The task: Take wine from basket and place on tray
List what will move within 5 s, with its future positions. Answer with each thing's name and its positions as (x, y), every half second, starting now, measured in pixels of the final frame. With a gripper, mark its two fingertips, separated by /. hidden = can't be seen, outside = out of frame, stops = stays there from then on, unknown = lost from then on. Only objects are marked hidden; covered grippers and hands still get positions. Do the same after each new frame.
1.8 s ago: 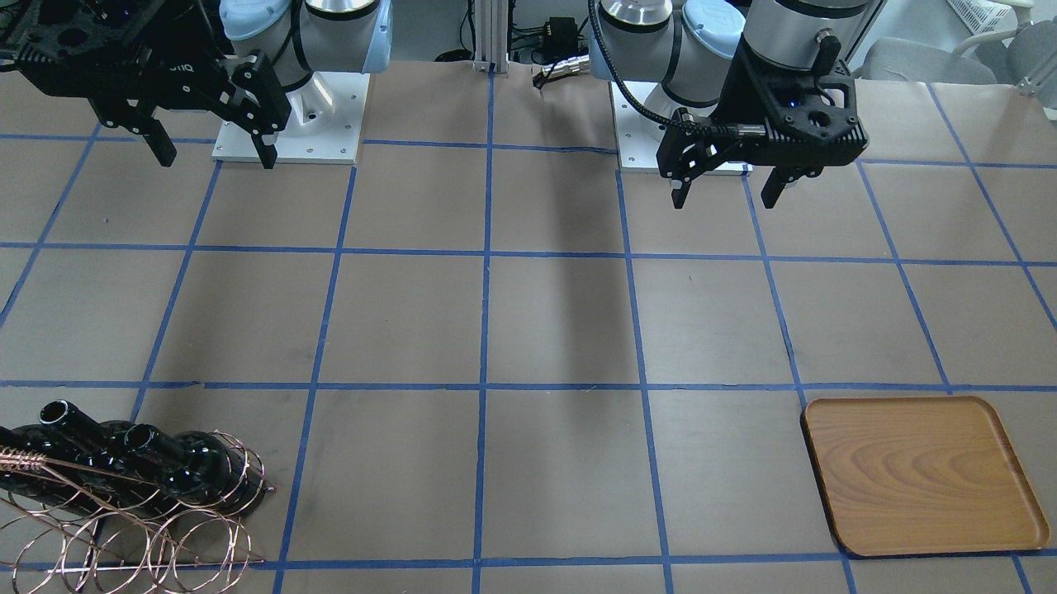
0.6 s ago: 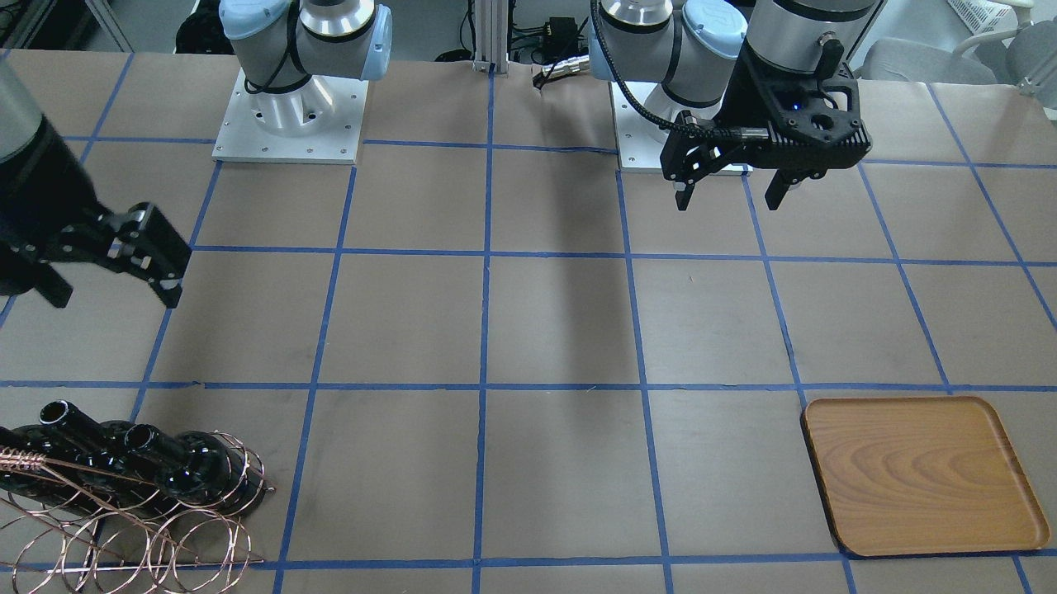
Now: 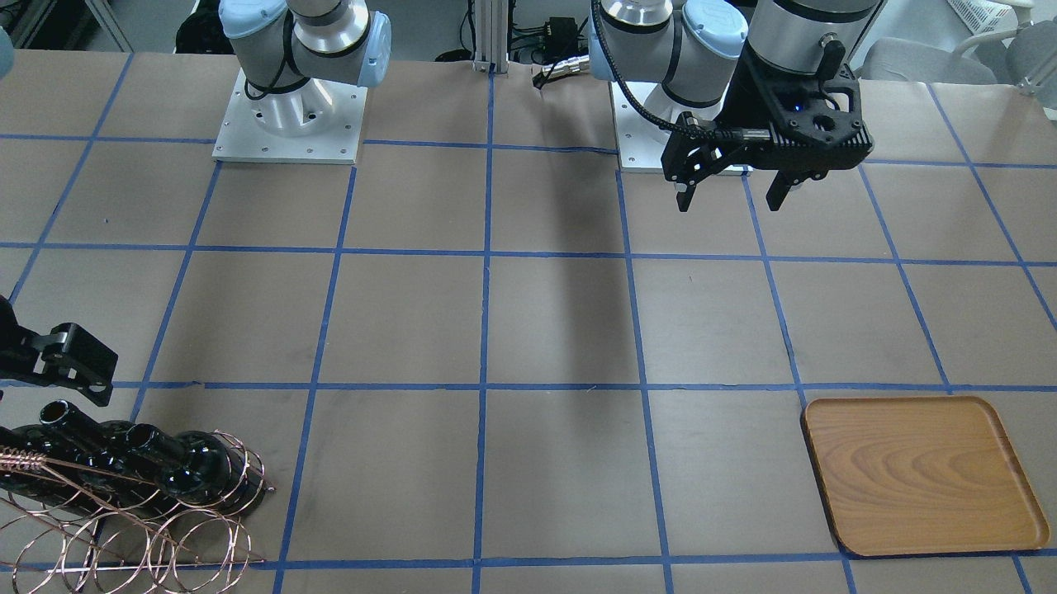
dark wine bottle: (109, 457) (109, 457) (109, 457) (109, 457) (109, 457) (108, 457) (106, 456) (96, 442) (95, 412) (172, 353) (249, 293)
robot's left gripper: (767, 205)/(685, 206) (767, 206)/(685, 206) (767, 206)/(684, 207) (767, 206)/(685, 207) (769, 206)/(687, 207) (770, 206)/(688, 207) (770, 207)/(688, 208) (770, 208)/(688, 209) (776, 212)/(694, 214) (798, 218)/(716, 221) (829, 223)/(745, 224)
robot's right gripper: (104, 393)/(1, 398) (117, 418)/(30, 423) (116, 432)/(48, 436) (74, 440)/(67, 440) (61, 423)/(54, 423) (97, 424)/(42, 429) (107, 419)/(63, 423) (94, 416)/(60, 419) (47, 342)/(7, 343) (78, 247)/(41, 247) (231, 239)/(201, 237)

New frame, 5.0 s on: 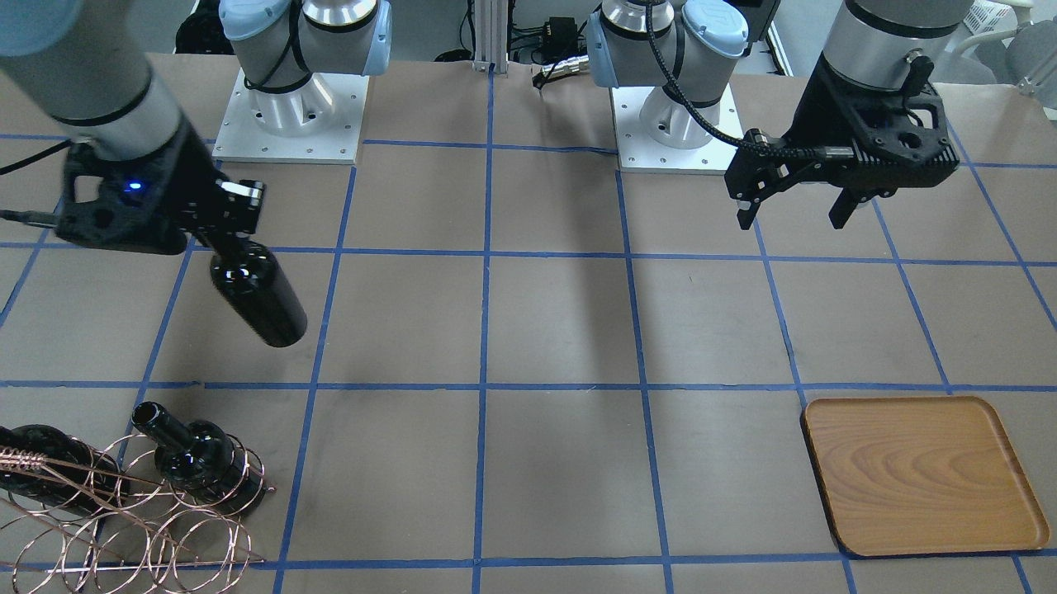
dark wine bottle: (254, 289) (418, 289) (540, 289) (577, 290) (614, 292) (632, 295) (633, 301) stops
robot's left gripper: (831, 223)/(747, 224) (855, 231)/(769, 229) (907, 230)/(822, 230) (917, 228)/(832, 228) (917, 225)/(832, 226) (916, 226)/(830, 227) (913, 228)/(828, 228) (910, 229)/(826, 229) (911, 229)/(827, 229) (910, 229)/(826, 229) (895, 223)/(813, 222)
robot's right gripper: (246, 239)/(217, 237) (455, 236)/(430, 230) (584, 243)/(560, 235) (641, 236)/(618, 228) (654, 242)/(631, 234) (656, 249)/(633, 241) (659, 255)/(636, 247) (658, 258)/(635, 250) (657, 258)/(632, 249) (669, 251)/(607, 229) (598, 233)/(526, 211)

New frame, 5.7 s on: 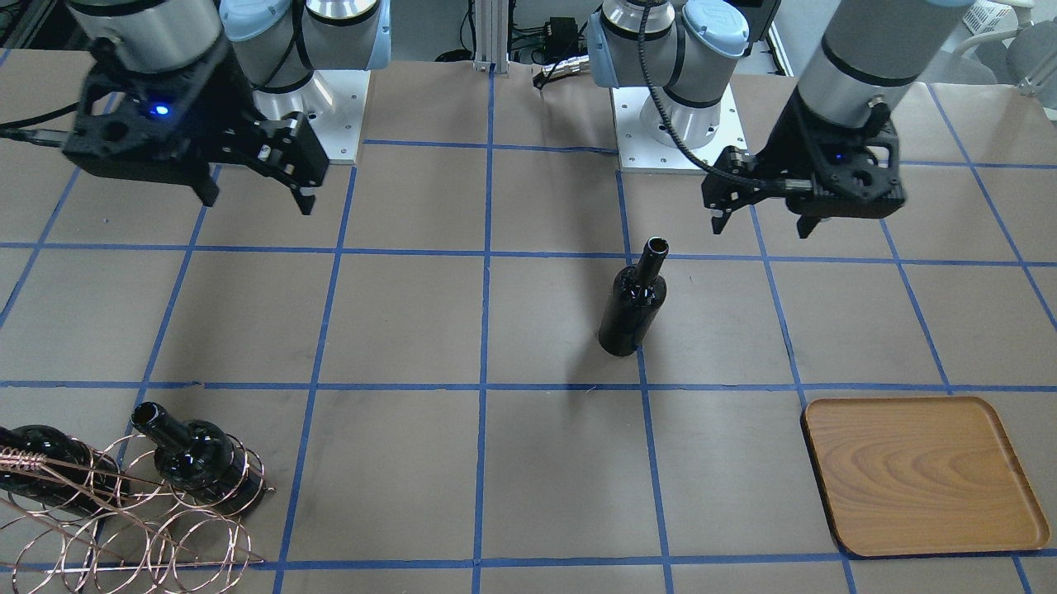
dark wine bottle: (633, 304) (633, 304) (633, 304) (633, 304) (633, 304) (632, 304) (632, 304) (631, 304) (711, 337) (790, 369) (873, 401)
robot's left gripper: (797, 232)/(719, 228) (718, 230)/(645, 226) (694, 247)/(625, 240) (683, 257)/(626, 253) (673, 259)/(630, 255) (666, 262)/(634, 259) (666, 265)/(634, 262) (663, 264)/(639, 263) (713, 279)/(688, 277) (871, 325)/(842, 323) (1021, 369)/(992, 367)
robot's right gripper: (312, 206)/(222, 198) (218, 182)/(119, 179) (228, 189)/(134, 188) (229, 191)/(134, 189) (231, 191)/(136, 190) (231, 191)/(136, 190) (230, 191)/(135, 190) (231, 191)/(136, 190) (231, 191)/(136, 190) (230, 186)/(135, 184) (229, 183)/(134, 181)

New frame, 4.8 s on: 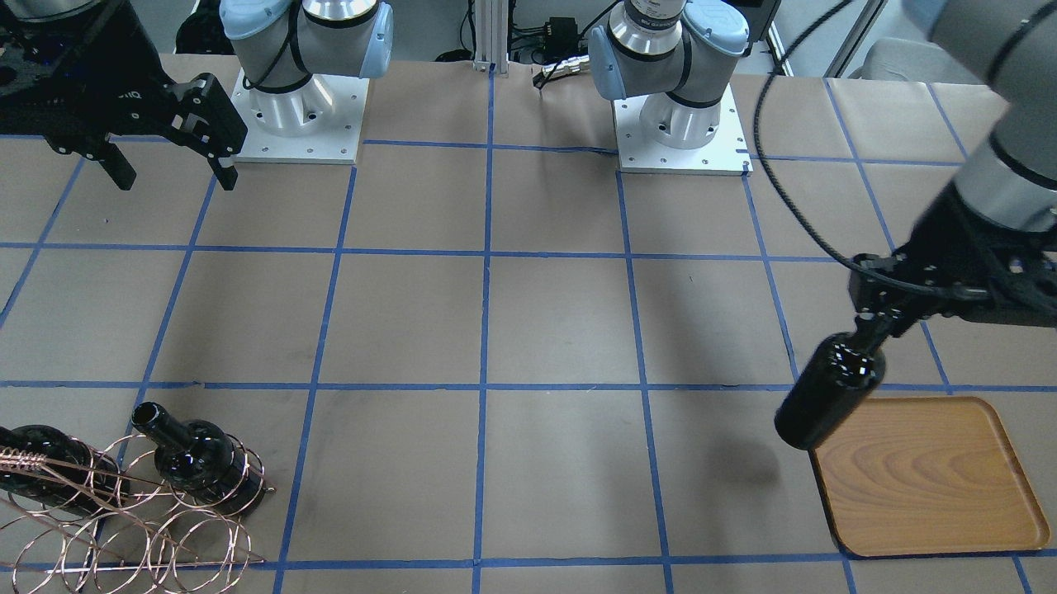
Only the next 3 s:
dark wine bottle: (831, 386) (916, 418) (975, 443) (976, 458) stops
robot's left gripper: (965, 349)/(936, 347) (1041, 387)/(1014, 386) (1049, 402)/(1024, 402) outside/(1020, 408) outside/(1000, 371) (939, 279)/(856, 283) (816, 217)/(729, 210)

